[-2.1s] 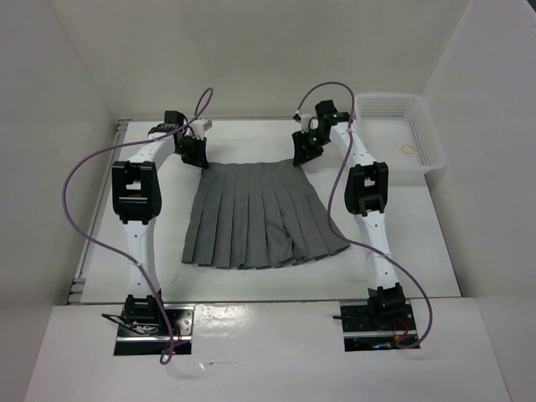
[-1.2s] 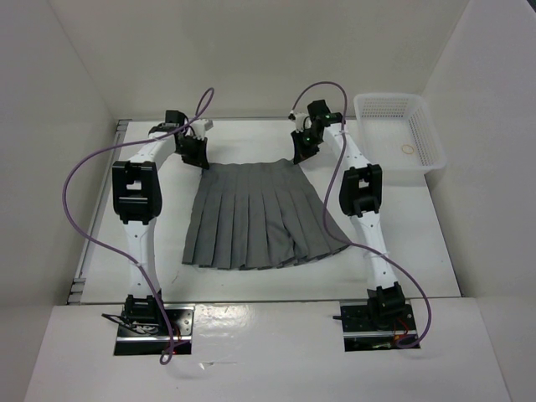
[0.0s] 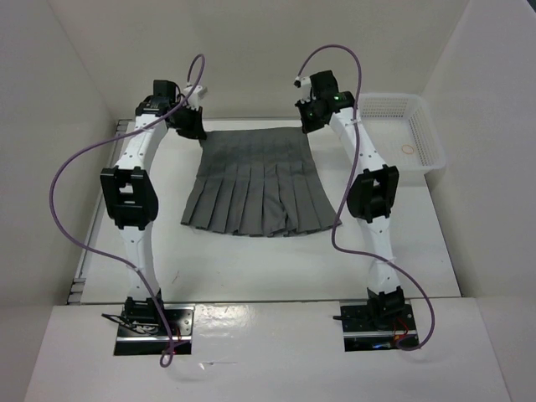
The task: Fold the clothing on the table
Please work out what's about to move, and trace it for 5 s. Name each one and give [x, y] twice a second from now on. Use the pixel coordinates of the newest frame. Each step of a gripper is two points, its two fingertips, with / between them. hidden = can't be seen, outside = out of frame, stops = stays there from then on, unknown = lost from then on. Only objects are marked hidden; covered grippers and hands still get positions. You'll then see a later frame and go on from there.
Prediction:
grey pleated skirt: [259, 184] [261, 191] [267, 217] [265, 231] [264, 243] [264, 242] [264, 242] [263, 235] [254, 215] [246, 200] [241, 197]
robot's left gripper: [205, 136]/[205, 137] [200, 150]/[200, 150] [210, 193]/[210, 193] [216, 228]/[217, 230] [209, 218]/[215, 230] [191, 212]/[207, 230] [134, 198]/[164, 201] [122, 200]/[152, 199] [120, 202]/[150, 200] [124, 202]/[153, 201] [127, 202]/[156, 201]
robot's right gripper: [305, 131]/[305, 131] [312, 141]/[312, 141] [318, 185]/[318, 185] [314, 237]/[317, 230] [308, 250]/[313, 231] [296, 241]/[301, 223] [270, 247]/[282, 231] [266, 244]/[285, 229] [249, 209]/[268, 194] [246, 199]/[260, 183] [248, 210]/[257, 191]

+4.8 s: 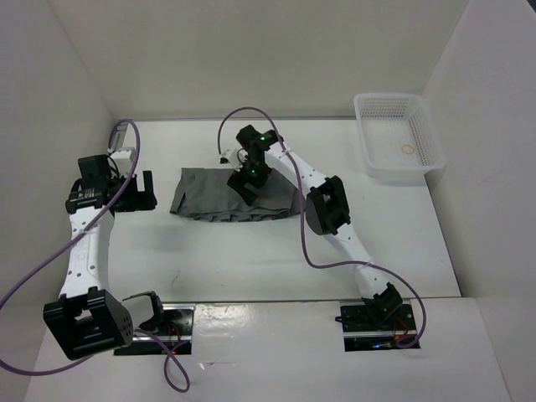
grey pleated skirt: [242, 194] [240, 200] [240, 200] [240, 200] [240, 200] [240, 200] [244, 202] [249, 208] [248, 212] stops
robot's left gripper: [126, 203]/[155, 201] [129, 203]/[157, 201] [145, 188]/[167, 191] [163, 163]/[179, 170] [180, 172]/[193, 182] [178, 174]/[188, 183] [183, 183]/[183, 183] [192, 200]/[192, 200] [191, 211]/[191, 211] [183, 211]/[183, 211] [184, 211]/[184, 211]
robot's right gripper: [248, 206]/[258, 188] [244, 211]/[253, 192] [276, 195]/[290, 174] [322, 212]/[341, 198] [329, 209]/[348, 196] [330, 209]/[350, 197] [330, 209]/[350, 197] [323, 209]/[342, 199] [320, 204]/[337, 198] [323, 193]/[338, 190] [319, 196]/[333, 193]

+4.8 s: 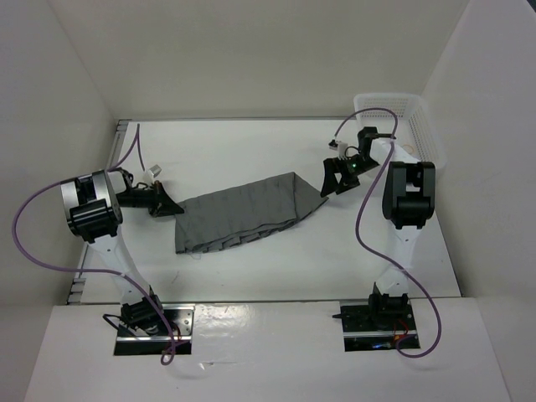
grey pleated skirt: [245, 214] [249, 213] [254, 210] [255, 210] [257, 209] [259, 208] [269, 200] [275, 195] [271, 198] [266, 202] [263, 205]
robot's left gripper: [183, 211]/[183, 211] [188, 211]/[188, 211] [197, 209]/[197, 209] [199, 209]/[199, 209] [201, 209]/[201, 209] [204, 208]/[204, 208] [215, 200]/[215, 200] [222, 199]/[222, 199] [227, 199]/[227, 199] stops
robot's right gripper: [321, 196]/[335, 193] [308, 201]/[321, 197] [305, 203]/[315, 202] [304, 204]/[313, 203] [304, 204]/[311, 203] [309, 205]/[310, 205] [323, 193]/[323, 193] [326, 176]/[326, 176] [300, 176]/[300, 176] [275, 183]/[275, 183] [266, 200]/[266, 200]

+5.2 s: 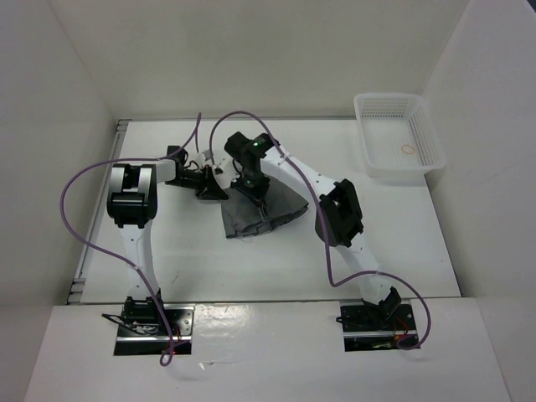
grey pleated skirt: [260, 207] [259, 207] [259, 208] [258, 207] [257, 207] [252, 206] stops
robot's left gripper: [227, 199]/[227, 199] [227, 199]/[227, 199] [227, 199]/[227, 199] [227, 199]/[227, 199] [227, 199]/[227, 199] [203, 198]/[209, 195] [190, 185]/[199, 183] [229, 170]/[234, 173] [238, 204]/[241, 202] [229, 162]/[235, 168] [145, 181]/[167, 181]
robot's right gripper: [258, 206]/[258, 206] [254, 211]/[254, 211] [248, 207]/[250, 205] [240, 213]/[248, 202] [226, 231]/[231, 219] [240, 207]/[245, 190] [308, 206]/[321, 195] [334, 218]/[350, 210] [339, 215]/[356, 208] [349, 210]/[367, 205] [375, 202]/[399, 199]

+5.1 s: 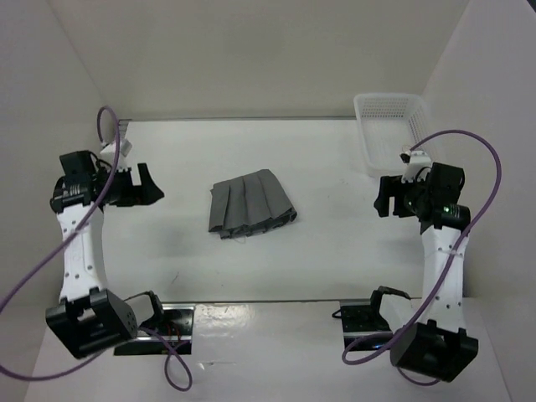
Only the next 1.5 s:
robot's left gripper: [137, 194]/[162, 193] [105, 202]/[137, 200] stops
robot's right gripper: [376, 203]/[401, 200] [384, 197]/[417, 195] [386, 196]/[420, 195] [387, 197]/[421, 195]

